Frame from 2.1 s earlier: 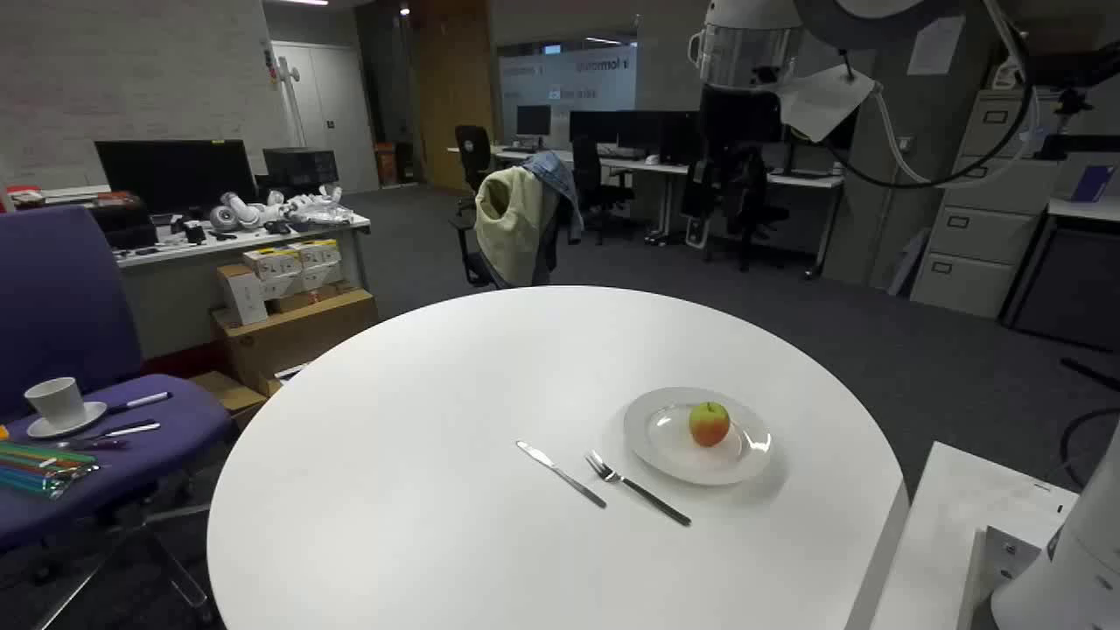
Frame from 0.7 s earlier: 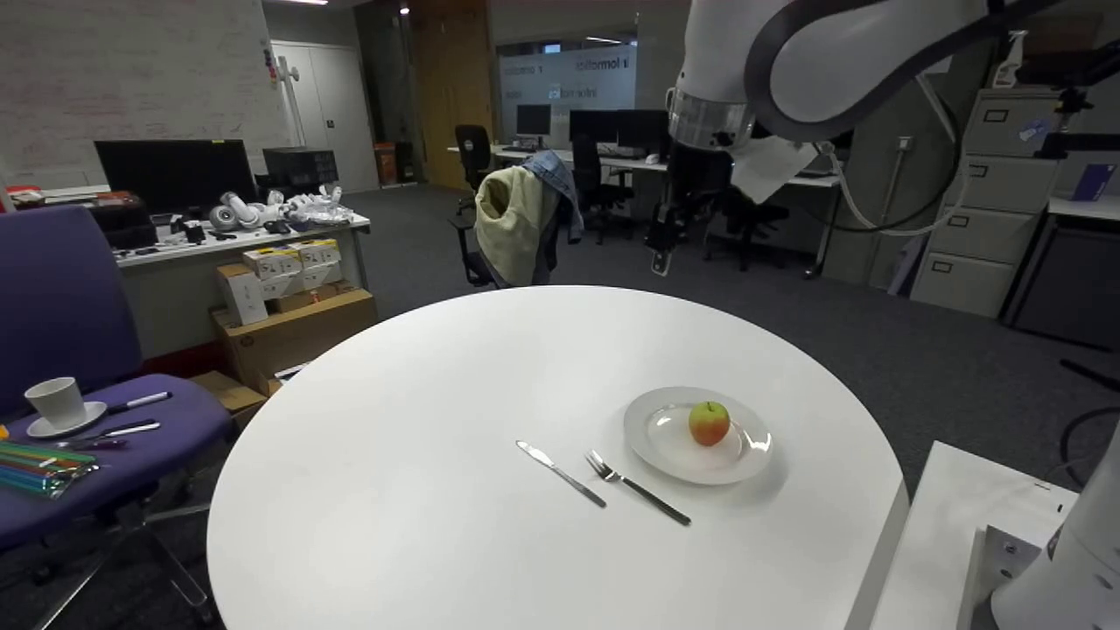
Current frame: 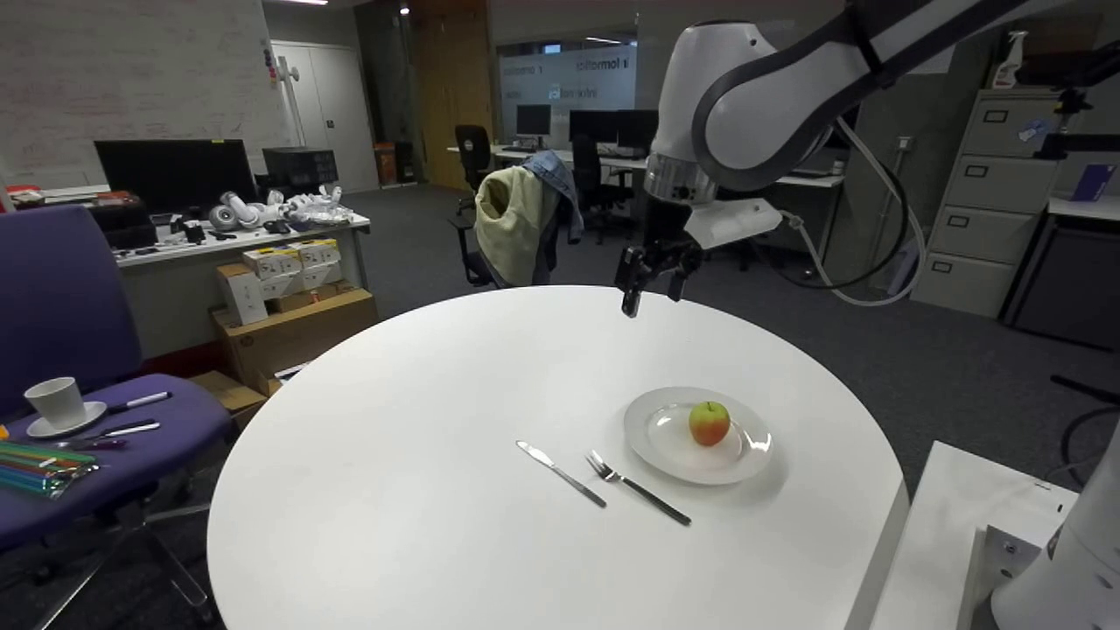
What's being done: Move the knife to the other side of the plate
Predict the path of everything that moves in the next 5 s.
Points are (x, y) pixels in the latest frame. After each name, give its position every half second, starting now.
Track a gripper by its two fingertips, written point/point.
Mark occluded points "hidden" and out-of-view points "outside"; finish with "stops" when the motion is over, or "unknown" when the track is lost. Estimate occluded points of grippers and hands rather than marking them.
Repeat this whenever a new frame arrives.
gripper: (670, 299)/(630, 315) (661, 322)/(622, 338) (661, 323)/(622, 338) (655, 354)/(616, 372) (615, 383)/(574, 403) (577, 413)/(536, 437) (573, 436)/(533, 461) (570, 445)/(538, 466) (571, 448)/(541, 468) (572, 458)/(544, 478) (573, 462)/(545, 482)

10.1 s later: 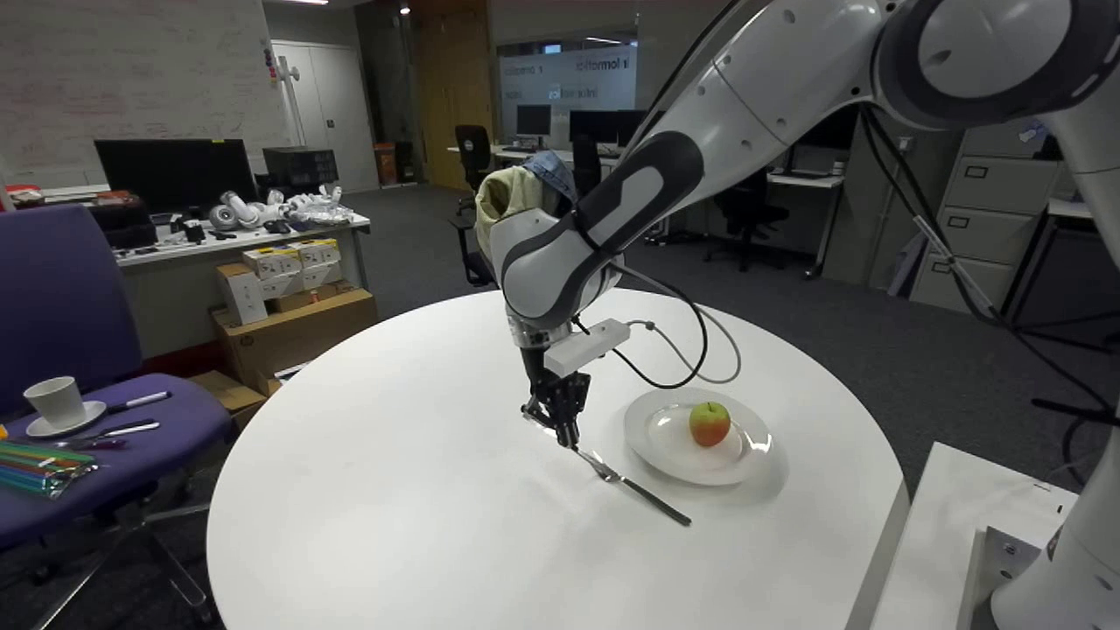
silver table knife: (569, 445) (610, 418) (637, 404) (663, 390) (699, 381) (739, 374) (768, 368) (772, 365) (759, 364) (739, 368) (719, 376)
gripper: (573, 442)/(569, 445) (615, 415)/(612, 418) (646, 402)/(643, 405) (663, 384)/(661, 387) (702, 380)/(700, 383) (745, 372)/(743, 375) (771, 364)/(769, 367) (779, 365)/(777, 367) (761, 357)/(760, 360) (742, 365)/(740, 368) (722, 374)/(720, 377)

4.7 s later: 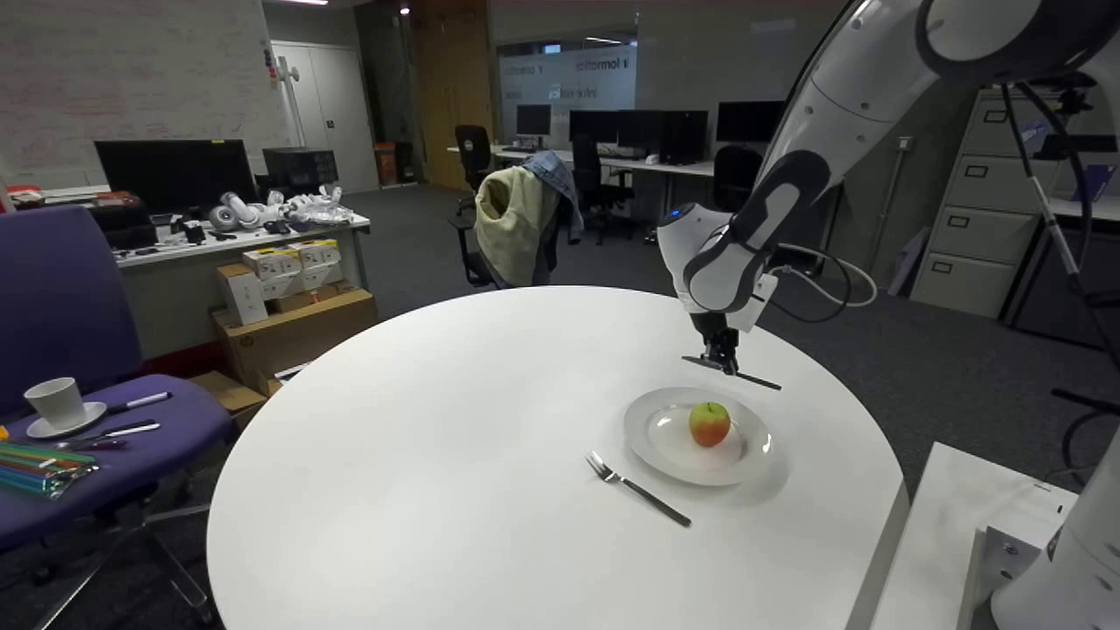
silver table knife: (730, 373) (710, 379) (709, 383) (709, 387) (711, 392) (714, 392) stops
gripper: (734, 369)/(732, 372) (712, 378)/(710, 380) (713, 381)/(711, 383) (713, 387)/(711, 389) (716, 391)/(714, 394) (718, 389)/(716, 391) stops

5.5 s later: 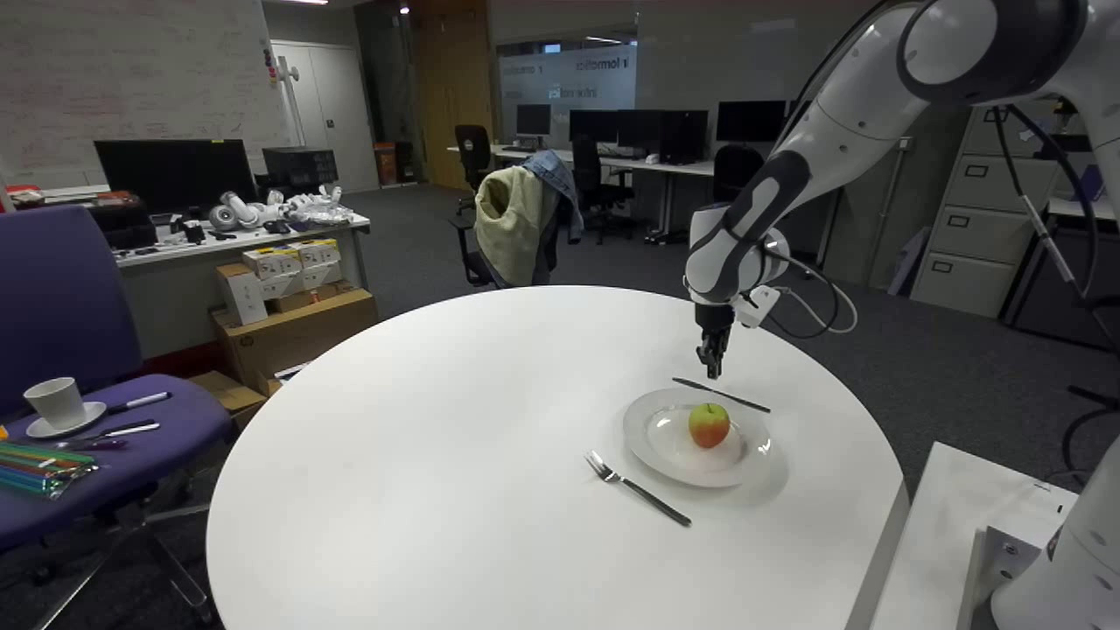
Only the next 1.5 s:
gripper: (716, 373)/(713, 377) (702, 345)/(698, 350) (669, 330)/(660, 341) (655, 345)/(632, 373)

